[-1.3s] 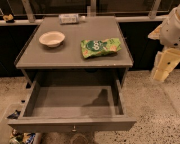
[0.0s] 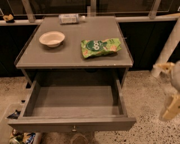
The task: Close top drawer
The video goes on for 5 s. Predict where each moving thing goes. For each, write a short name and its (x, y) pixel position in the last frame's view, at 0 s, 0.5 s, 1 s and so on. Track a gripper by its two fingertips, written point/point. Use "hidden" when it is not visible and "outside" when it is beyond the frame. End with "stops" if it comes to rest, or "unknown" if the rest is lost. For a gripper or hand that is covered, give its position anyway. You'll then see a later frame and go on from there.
gray top drawer: (74, 104) (74, 104) (74, 104) (74, 104) (74, 104) (74, 104) (74, 104) (74, 104) (74, 104) (74, 102) (75, 99)
robot gripper with yellow fingers: (154, 66)/(163, 119) (150, 109)/(159, 137) (142, 131)/(152, 143) (138, 135)/(147, 143) outside (125, 143)/(133, 143) (120, 140)/(127, 143) (111, 137)/(119, 143) (108, 136)/(116, 143) (108, 133)/(115, 143) (105, 126)/(112, 140)

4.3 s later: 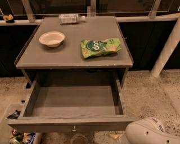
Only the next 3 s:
gray top drawer: (74, 104) (75, 100) (75, 97) (75, 94) (76, 92) (76, 90) (76, 86)
robot gripper with yellow fingers: (109, 135)/(116, 143) (106, 128)/(113, 141) (103, 121)/(110, 138) (99, 114)/(105, 134) (97, 111)/(103, 131) (98, 108)/(103, 129) (98, 104)/(101, 123)

